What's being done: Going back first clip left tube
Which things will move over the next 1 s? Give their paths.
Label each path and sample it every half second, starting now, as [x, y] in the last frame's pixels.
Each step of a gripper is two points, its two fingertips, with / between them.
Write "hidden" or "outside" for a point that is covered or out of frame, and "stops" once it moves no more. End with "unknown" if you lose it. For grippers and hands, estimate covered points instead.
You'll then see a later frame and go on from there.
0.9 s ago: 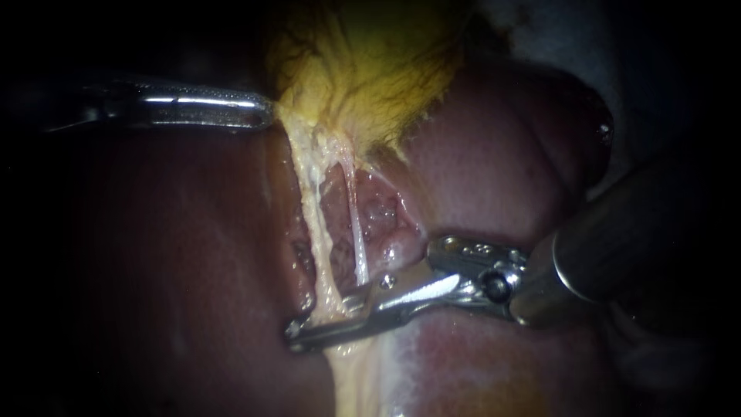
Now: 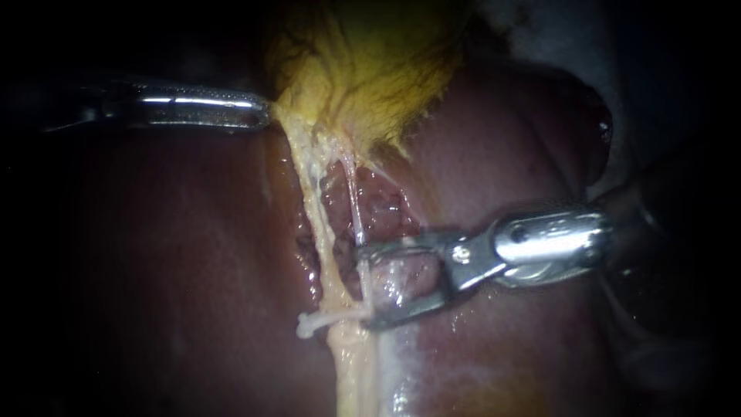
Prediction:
left gripper: [279, 109]/[278, 118] [279, 109]/[278, 118] [300, 115]/[298, 125]
right gripper: [357, 251]/[366, 324] [439, 217]/[449, 295] [449, 211]/[457, 290]

